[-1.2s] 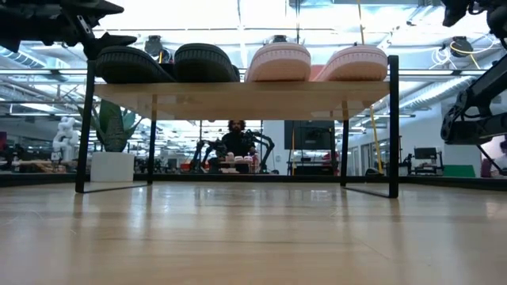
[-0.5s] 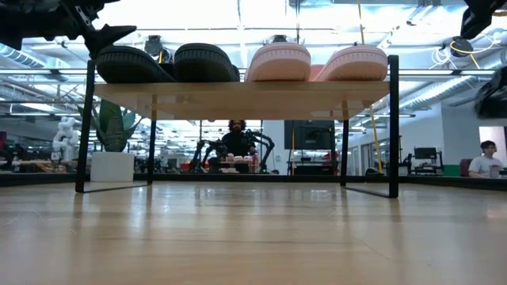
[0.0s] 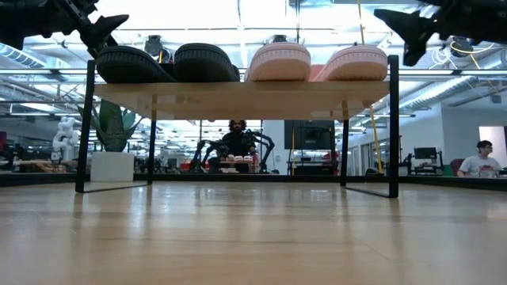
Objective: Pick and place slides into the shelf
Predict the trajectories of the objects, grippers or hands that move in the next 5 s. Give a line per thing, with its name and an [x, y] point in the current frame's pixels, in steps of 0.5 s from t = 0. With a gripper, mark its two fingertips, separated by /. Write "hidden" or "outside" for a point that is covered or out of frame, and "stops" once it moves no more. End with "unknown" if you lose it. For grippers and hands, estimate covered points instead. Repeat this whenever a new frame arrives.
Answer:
robot's left gripper: [126, 14]/outside [124, 15]/outside [117, 27]/[94, 1] [108, 36]/[80, 10] [110, 56]/[85, 33] [84, 48]/[52, 20] [88, 70]/[58, 46] [87, 88]/[60, 65] [91, 93]/[68, 72] stops
robot's right gripper: outside/[374, 11] outside/[379, 13] [400, 1]/[391, 21] [391, 13]/[384, 33] [383, 34]/[379, 50] [386, 43]/[381, 59] [389, 47]/[382, 62] [389, 51]/[383, 66] stops

